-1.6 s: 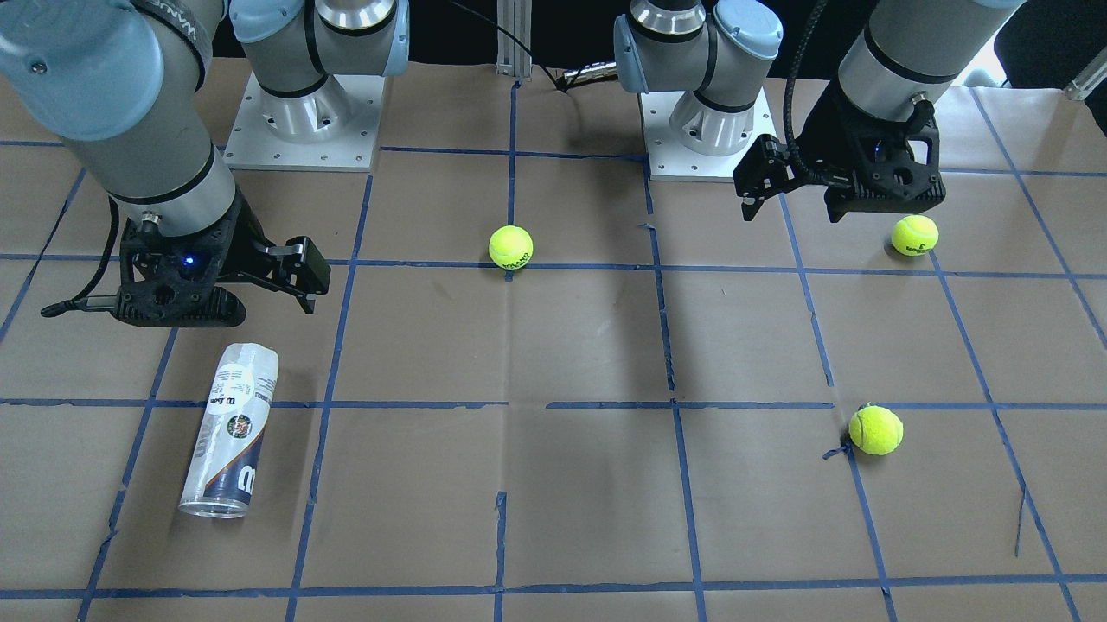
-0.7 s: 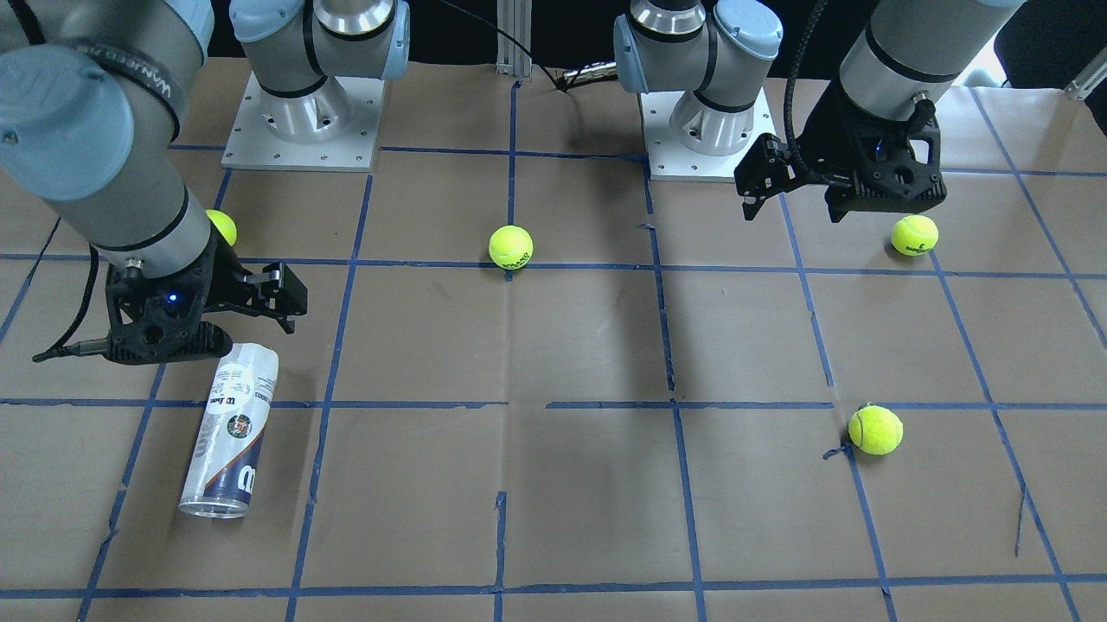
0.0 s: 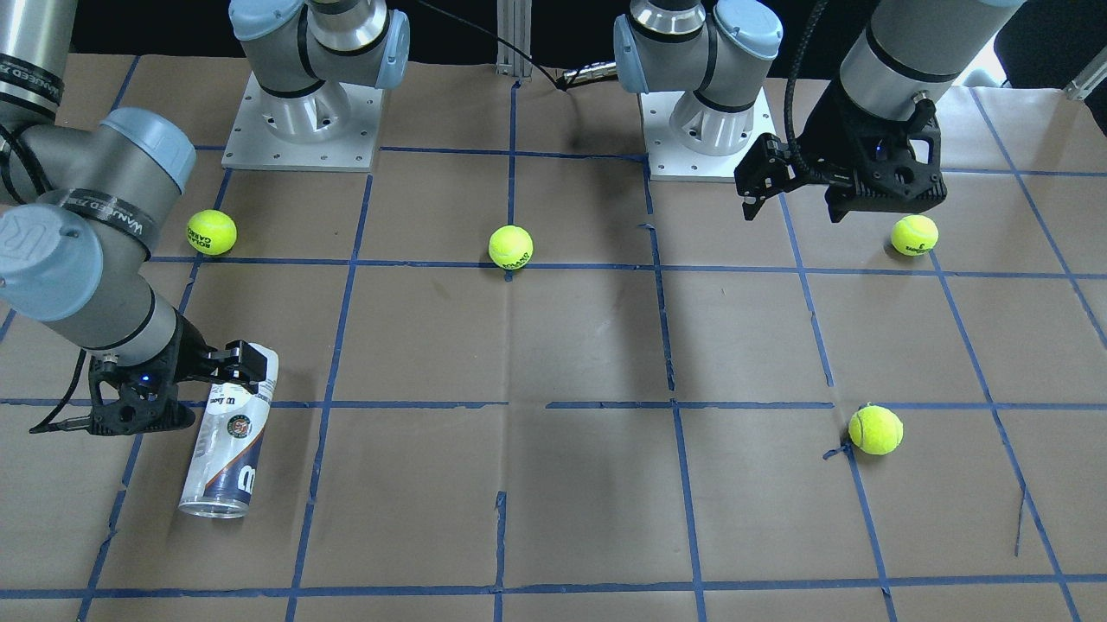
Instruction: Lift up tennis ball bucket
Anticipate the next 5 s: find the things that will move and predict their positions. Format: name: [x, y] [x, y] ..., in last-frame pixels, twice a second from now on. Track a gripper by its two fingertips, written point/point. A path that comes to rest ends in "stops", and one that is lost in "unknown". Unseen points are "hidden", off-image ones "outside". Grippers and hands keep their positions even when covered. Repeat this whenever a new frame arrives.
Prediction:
clear tennis ball can with white and blue label: [230, 430] [230, 430] [230, 430] [228, 432] [221, 436] [304, 456] [403, 477] [438, 486] [474, 495] [507, 503] [514, 502]
robot's right gripper: [254, 386]/[180, 393] [259, 397]/[189, 402] [267, 410]/[199, 415] [268, 421]/[203, 425] [255, 427]/[209, 430] [309, 432]/[259, 444] [417, 441]/[377, 476] [477, 481]/[463, 529] [507, 486]/[508, 533] [503, 477]/[505, 523] [503, 467]/[506, 532]

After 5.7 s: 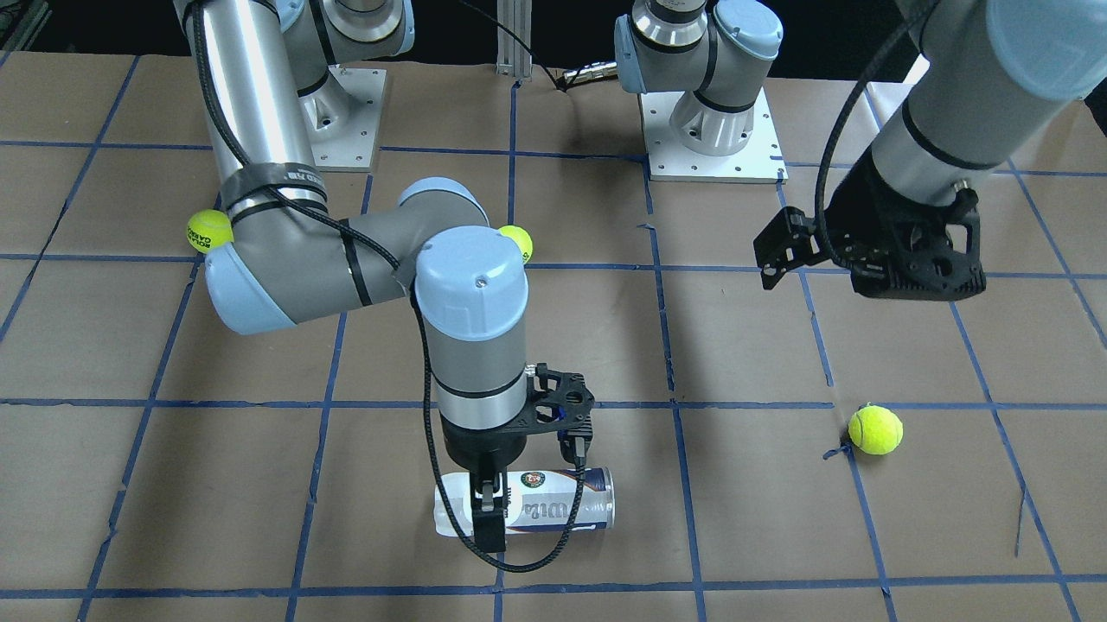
clear tennis ball can with white and blue label: [524, 501] [524, 501] [524, 501] [524, 501] [524, 501] [519, 502] [516, 503] [534, 501] [552, 499] [581, 493] [607, 485]
robot's left gripper: [851, 283]/[769, 281] [829, 400]/[751, 400] [736, 455]/[673, 455] [669, 483]/[618, 478] [624, 495]/[582, 487] [598, 497]/[564, 490] [579, 498]/[560, 493] [558, 490]/[556, 490] [552, 499]/[549, 498] [580, 466]/[575, 466] [611, 457]/[606, 456]
robot's right gripper: [492, 473]/[492, 546] [382, 450]/[332, 532] [301, 335]/[214, 379] [285, 294]/[194, 298] [274, 298]/[185, 288] [275, 302]/[188, 288] [273, 301]/[185, 288] [274, 301]/[186, 289] [274, 302]/[186, 289] [266, 300]/[177, 287] [259, 298]/[169, 284]

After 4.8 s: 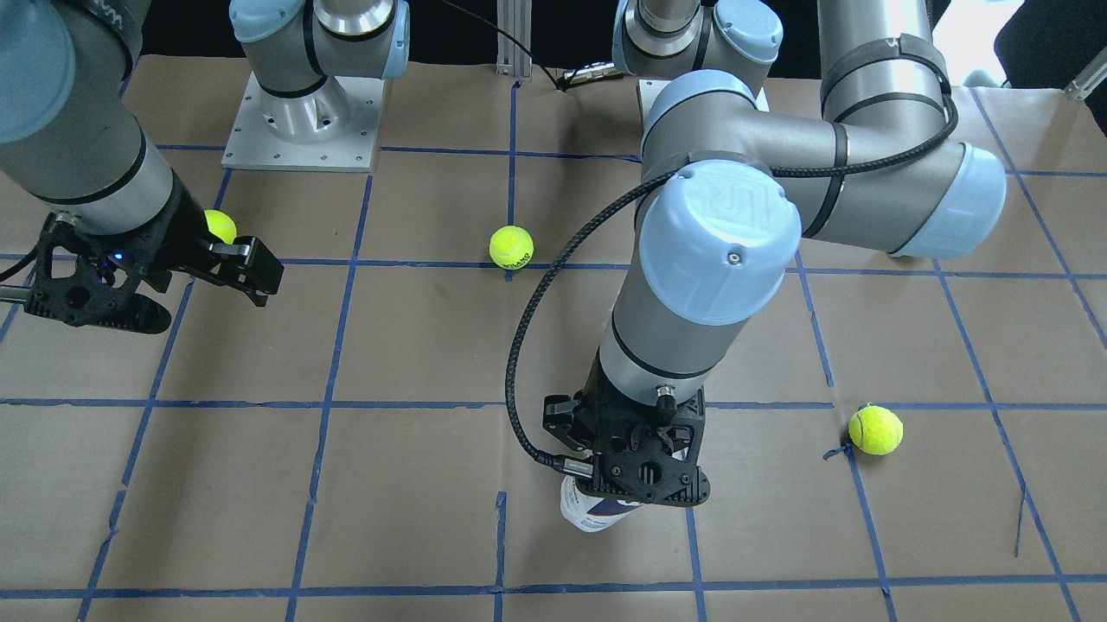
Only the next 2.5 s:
robot's left gripper: [601, 460]/[596, 460] [597, 460]/[592, 459] [584, 469]/[578, 468] [585, 470]/[573, 467] [604, 461]/[551, 448] [675, 365]/[583, 350]
robot's right gripper: [262, 299]/[172, 285] [260, 297]/[169, 284] [262, 297]/[172, 284] [283, 296]/[195, 285] [304, 294]/[214, 291] [302, 299]/[209, 304]

